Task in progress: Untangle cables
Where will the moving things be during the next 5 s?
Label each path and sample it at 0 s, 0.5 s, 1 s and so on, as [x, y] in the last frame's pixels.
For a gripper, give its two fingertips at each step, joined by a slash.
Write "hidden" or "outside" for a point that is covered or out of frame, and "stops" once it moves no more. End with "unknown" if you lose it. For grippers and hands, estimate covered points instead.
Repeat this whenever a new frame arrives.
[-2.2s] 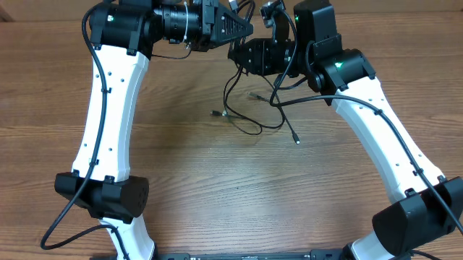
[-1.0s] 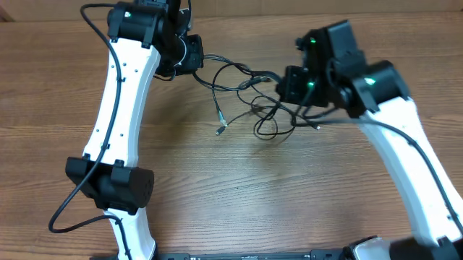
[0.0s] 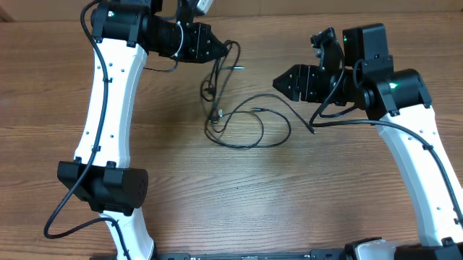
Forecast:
thick black cable: [221, 83] [243, 62] [245, 49] [237, 36] [238, 40] [237, 59] [232, 97] [231, 105] [231, 105] [231, 103] [231, 100]
thin black cable with white tag: [235, 123] [245, 114] [245, 113] [246, 110] [244, 110] [241, 110] stops
thin black USB cable: [257, 119] [266, 114] [265, 107] [266, 100] [258, 103] [250, 105] [244, 105] stops
robot's left gripper: [228, 51]/[228, 51] [246, 30]/[246, 30] [248, 25]/[248, 25] outside outside [251, 33]/[251, 33] [223, 70]/[255, 71] [228, 71]/[251, 66] [223, 81]/[243, 72] [240, 64]/[241, 64] [231, 41]/[242, 38]
robot's right gripper: [274, 85]/[293, 87] [246, 90]/[262, 92] [247, 67]/[259, 74] [273, 98]/[286, 104] [266, 79]/[279, 83] [272, 86]/[288, 88] [321, 88]/[339, 95] [321, 88]/[341, 95] stops

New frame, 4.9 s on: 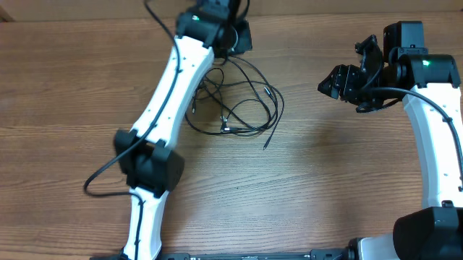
thick black cable: [231, 100] [231, 103] [234, 103] [234, 94] [234, 70] [221, 82] [121, 81] [59, 107] [59, 106] [61, 102] [61, 101]
robot's left gripper: [237, 44]/[241, 43] [236, 70]/[250, 64] [242, 73]/[249, 70] [253, 61]/[253, 61] outside outside outside outside outside [44, 58]/[72, 29] [170, 46]/[199, 40]
robot's right gripper: [321, 89]/[344, 97] [321, 90]/[344, 98] [322, 91]/[345, 100] [323, 92]/[348, 100] [312, 89]/[332, 96] [305, 86]/[323, 93] [305, 87]/[323, 93] [306, 89]/[325, 95] [308, 90]/[328, 96] [310, 90]/[330, 97] [316, 91]/[338, 100]

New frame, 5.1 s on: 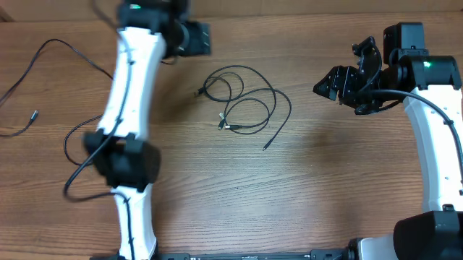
thin black cable with white tag: [239, 107] [239, 107] [239, 107] [240, 107] [242, 100] [246, 88] [252, 82] [258, 77] [267, 82] [256, 79] [245, 76]
thin black USB cable: [247, 101] [247, 101] [247, 101] [248, 102] [254, 100] [259, 97] [252, 96] [245, 94] [250, 98] stops
robot's left gripper: [188, 55]/[217, 52] [225, 95]/[245, 95] [218, 104]/[236, 105] [224, 107]/[232, 107] [231, 105]/[231, 104] [231, 21]/[231, 21] outside [247, 17]/[247, 17] [257, 30]/[257, 30] [248, 33]/[248, 33] [239, 30]/[239, 30]
robot's right gripper: [317, 91]/[338, 100] [317, 91]/[339, 101] [317, 92]/[340, 101] [317, 91]/[341, 101] [317, 91]/[341, 101] [317, 90]/[341, 100] [304, 83]/[323, 89] [297, 61]/[308, 61] [271, 68]/[284, 67] [275, 61]/[283, 68] [281, 53]/[288, 72]

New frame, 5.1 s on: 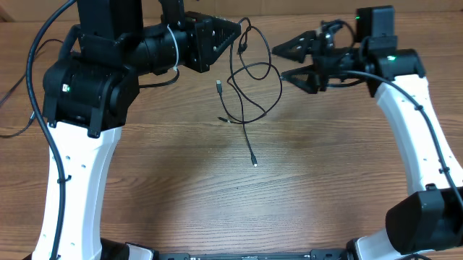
thin black cable with white tag: [242, 76] [242, 76] [247, 102] [252, 141] [251, 141] [251, 141] [251, 141] [251, 141] [251, 141] [251, 141] [230, 130]
thin black USB cable: [250, 101] [248, 107] [258, 112] [271, 113] [267, 112] [269, 108] [273, 107] [273, 107] [273, 107] [273, 107] [279, 105]
robot's left gripper: [239, 29]/[239, 29] [239, 29]/[239, 29] [211, 4]/[211, 4] [182, 13]/[182, 13] [235, 63]/[243, 63] [270, 90]/[280, 90] [268, 105]/[279, 105] [289, 119]/[306, 117] [292, 120]/[304, 119] [296, 119]/[297, 119] [248, 76]/[248, 76]
robot's right gripper: [272, 55]/[280, 76] [258, 65]/[261, 70] [303, 86]/[303, 86] [330, 89]/[330, 89] [311, 84]/[311, 84] [311, 77]/[311, 77] [322, 74]/[322, 74] [323, 74]/[323, 74] [323, 74]/[323, 74] [323, 74]/[323, 74] [336, 81]/[336, 81]

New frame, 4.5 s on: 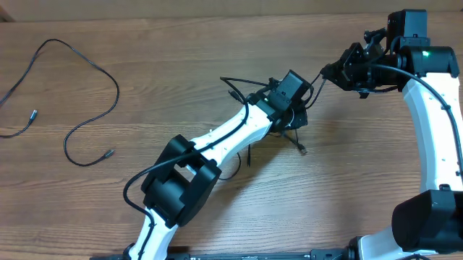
thin black cable with white tag: [251, 141] [230, 130] [213, 69] [199, 64] [176, 60] [132, 58] [77, 85] [30, 119] [80, 131] [85, 123] [85, 123]
thin black USB cable: [273, 107] [279, 105] [264, 79] [272, 88] [288, 112] [282, 124] [276, 129] stops
robot's left gripper: [296, 119]/[297, 119] [248, 76]/[248, 76] [174, 28]/[174, 28] [144, 14]/[144, 14] outside outside outside outside outside/[6, 13] [85, 34]/[123, 13] [220, 63]/[254, 66]
robot's right gripper: [323, 74]/[323, 74] [336, 81]/[336, 81] [355, 95]/[355, 95] [359, 104]/[359, 104] [366, 104]/[366, 104] [365, 103]/[367, 105] [363, 103]/[368, 106] [346, 98]/[357, 105] [343, 100]/[358, 108] [337, 95]/[356, 107] [341, 95]/[360, 108]

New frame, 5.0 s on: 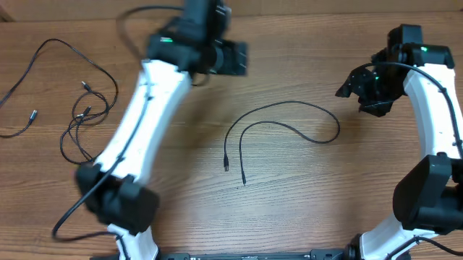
thin black USB cable: [279, 130] [279, 130] [279, 130] [279, 130] [279, 130] [274, 133] [273, 134] [273, 134] [271, 132] stops
robot's left gripper: [220, 63]/[254, 66] [292, 103]/[311, 125] [298, 115]/[308, 134] [294, 125]/[302, 144] [295, 130]/[298, 136] [282, 93]/[282, 93] [259, 59]/[264, 60] [257, 61]/[267, 63] [256, 63]/[267, 65] [256, 63]/[268, 65] [253, 67]/[267, 70]
robot's right gripper: [341, 95]/[360, 108] [363, 94]/[380, 111] [363, 94]/[379, 110] [363, 94]/[379, 110] [363, 93]/[379, 110] [363, 93]/[379, 109] [346, 96]/[363, 110] [316, 118]/[330, 131] [311, 118]/[319, 128] [308, 127]/[308, 127] [315, 135]/[316, 136]

